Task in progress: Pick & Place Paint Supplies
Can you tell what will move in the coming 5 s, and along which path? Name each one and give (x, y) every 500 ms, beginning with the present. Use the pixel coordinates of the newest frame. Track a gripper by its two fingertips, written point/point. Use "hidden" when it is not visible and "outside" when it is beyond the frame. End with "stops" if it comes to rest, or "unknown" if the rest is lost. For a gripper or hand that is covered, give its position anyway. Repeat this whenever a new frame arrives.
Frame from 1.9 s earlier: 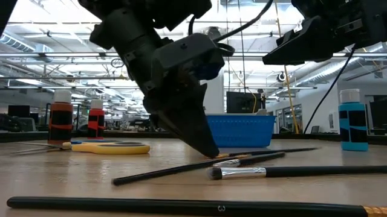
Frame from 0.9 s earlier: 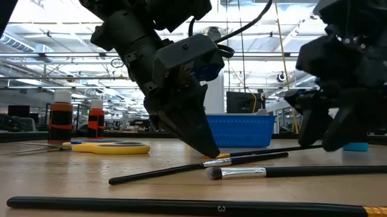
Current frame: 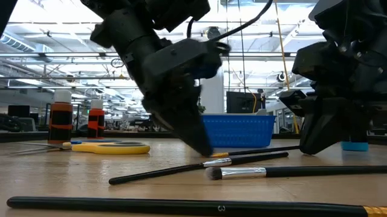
thin black paintbrush with gold ferrule: (262, 151) (243, 110) (220, 69) (221, 88) hidden hidden hidden hidden hidden hidden hidden
thin black paintbrush with gold ferrule: (177, 169) (177, 169) (177, 169) (177, 169) (177, 169) (177, 169) (177, 169) (177, 169) (177, 169) (172, 168) (167, 167)
robot's left gripper: (205, 152)/(205, 152) (214, 18)/(214, 17) (216, 26)/(217, 26) (208, 45)/(208, 45) (203, 53)/(203, 53) (200, 62)/(200, 62) (195, 93)/(193, 85) (232, 125)/(235, 112) (233, 129)/(232, 127) (253, 112)/(253, 112) (255, 154)/(255, 154)
robot's right gripper: (301, 163)/(301, 163) (268, 115)/(268, 115) (245, 83)/(245, 83) (238, 95)/(238, 95) (230, 107)/(230, 107) (223, 95)/(225, 96) (237, 45)/(232, 51) (284, 54)/(266, 59) (282, 54)/(266, 60) (273, 57)/(261, 63) (297, 26)/(283, 34)

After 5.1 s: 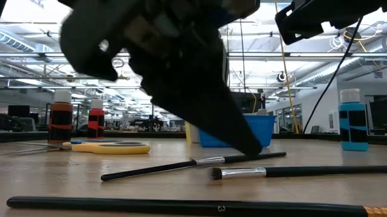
thin black paintbrush with gold ferrule: (166, 167) (165, 167) (163, 167) (163, 167) (163, 167) (163, 167) (163, 167) (163, 167) (162, 167) (162, 167) (153, 161)
thick round black brush with silver ferrule: (301, 171) (290, 172) (283, 172) (286, 171) (289, 170) (290, 170) (291, 170) (291, 170) (291, 169) (291, 169) (290, 161)
robot's left gripper: (257, 148)/(257, 148) (235, 155)/(235, 156) (220, 151)/(220, 151) (224, 151)/(224, 151) (222, 163)/(222, 163) (221, 144)/(221, 144) (213, 152)/(213, 152) (209, 168)/(209, 169) (216, 155)/(216, 156) (209, 151)/(209, 151) (198, 163)/(198, 164)
robot's right gripper: (292, 27)/(280, 34) (289, 29)/(279, 35) (289, 30)/(280, 35) (289, 30)/(280, 35) (290, 31)/(280, 37) (290, 32)/(281, 37) (290, 33)/(281, 38) (290, 33)/(281, 38) (291, 33)/(282, 38) (293, 41)/(284, 46) (292, 40)/(283, 44)

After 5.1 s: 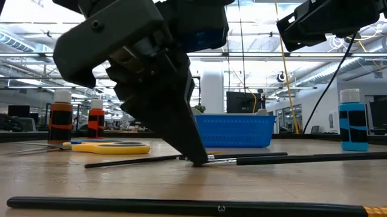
thin black paintbrush with gold ferrule: (151, 159) (130, 154) stops
thick round black brush with silver ferrule: (289, 159) (299, 147) (301, 146) (290, 133) (272, 111) (249, 76) (213, 54) (214, 74) hidden hidden hidden
robot's left gripper: (193, 168)/(193, 169) (193, 183)/(193, 183) (197, 182)/(197, 182) (198, 181)/(198, 182) (200, 180)/(200, 180) (207, 1)/outside (190, 31)/(190, 28) (189, 46)/(189, 45) (192, 64)/(192, 63) (190, 73)/(191, 72) (129, 134)/(126, 133)
robot's right gripper: (293, 40)/(283, 44) (295, 2)/(281, 14) (350, 102)/(300, 114) outside/(344, 169) (350, 174)/(347, 173) (296, 93)/(295, 93) (239, 73)/(239, 73) (224, 85)/(224, 85) (221, 103)/(223, 104) (219, 73)/(219, 79) (245, 45)/(237, 50)

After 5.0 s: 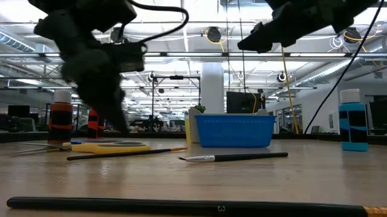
thin black paintbrush with gold ferrule: (127, 154) (127, 154) (127, 154) (127, 154) (127, 154) (127, 154) (127, 154) (127, 154) (127, 154) (131, 154) (142, 155)
yellow-handled scissors: (90, 148) (71, 148) (68, 148) (68, 148) (68, 148) (68, 148) (68, 148) (64, 148) (55, 149) (49, 150) (43, 150)
orange-brown paint bottle with white cap: (61, 119) (54, 119) (52, 119) (51, 119) (51, 119) (51, 119) (52, 119) (54, 125) (59, 136) (63, 136) (58, 136)
robot's left gripper: (129, 134)/(126, 133) (81, 142)/(72, 142) (64, 128)/(52, 131) (58, 142)/(45, 146) (58, 143)/(43, 147) (56, 146)/(42, 150) (57, 149)/(43, 155) (55, 152)/(42, 159) (95, 138)/(79, 138) (69, 140)/(49, 141) (57, 174)/(44, 179)

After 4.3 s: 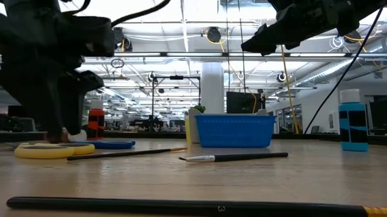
thin black paintbrush with gold ferrule: (127, 154) (138, 155) (148, 156) (162, 157) (172, 157) (174, 157) (173, 157) (171, 157) (182, 157) (192, 158) (201, 158)
fine-tipped black brush with silver ferrule: (235, 157) (235, 157) (235, 157) (235, 157) (235, 157) (235, 157) (235, 157) (235, 157) (249, 159) (263, 161) (267, 161)
yellow-handled scissors: (51, 149) (45, 150) (40, 151) (36, 151) (36, 151) (40, 150) (51, 148) (79, 148) (115, 150) (152, 151) (172, 151)
orange-brown paint bottle with white cap: (65, 136) (60, 136) (55, 136) (52, 136) (56, 136) (59, 136) (58, 136) (54, 136) stops
robot's left gripper: (79, 137)/(60, 137) (64, 168)/(41, 174) (60, 171)/(59, 171) (101, 106)/(100, 105) (1, 131)/outside outside outside (25, 166)/(24, 166) (76, 182)/(75, 183) (81, 183)/(81, 183) (83, 183)/(82, 183)
robot's right gripper: (249, 46)/(240, 52) (249, 46)/(240, 52) (249, 46)/(240, 51) (248, 45)/(240, 51) (249, 46)/(241, 52) (248, 46)/(239, 52) (200, 72)/(192, 75) (166, 125)/(160, 117) (178, 141)/(171, 134) (206, 147)/(195, 142) (225, 177)/(216, 171)

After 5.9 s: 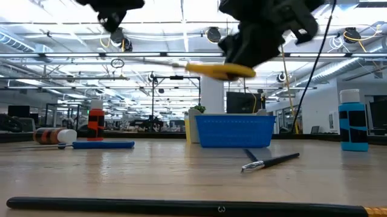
yellow-handled scissors: (200, 68) (212, 67) (223, 85) (235, 104) (242, 115) hidden hidden hidden hidden hidden hidden
orange-brown paint bottle with white cap: (54, 136) (54, 136) (54, 136) (54, 136) (54, 136) (54, 136) (54, 136) (54, 136) (50, 136) (70, 118) (164, 25)
robot's left gripper: (146, 4)/outside (157, 30)/(157, 28) (151, 66)/(151, 65) (152, 66)/(153, 66) (153, 66)/(153, 65) (99, 88)/(99, 87) (47, 112)/(39, 116) (48, 128)/(38, 136) (44, 149)/(31, 156) (69, 132)/(66, 131) (179, 18)/(177, 11)
robot's right gripper: (224, 86)/(220, 86) (225, 76)/(224, 76) (257, 101)/(255, 101) (253, 113)/(251, 112) (241, 110)/(240, 109) (245, 95)/(243, 96) (240, 86)/(236, 88) (239, 84)/(234, 86) (240, 84)/(234, 86) (241, 80)/(235, 83) (232, 52)/(225, 62)

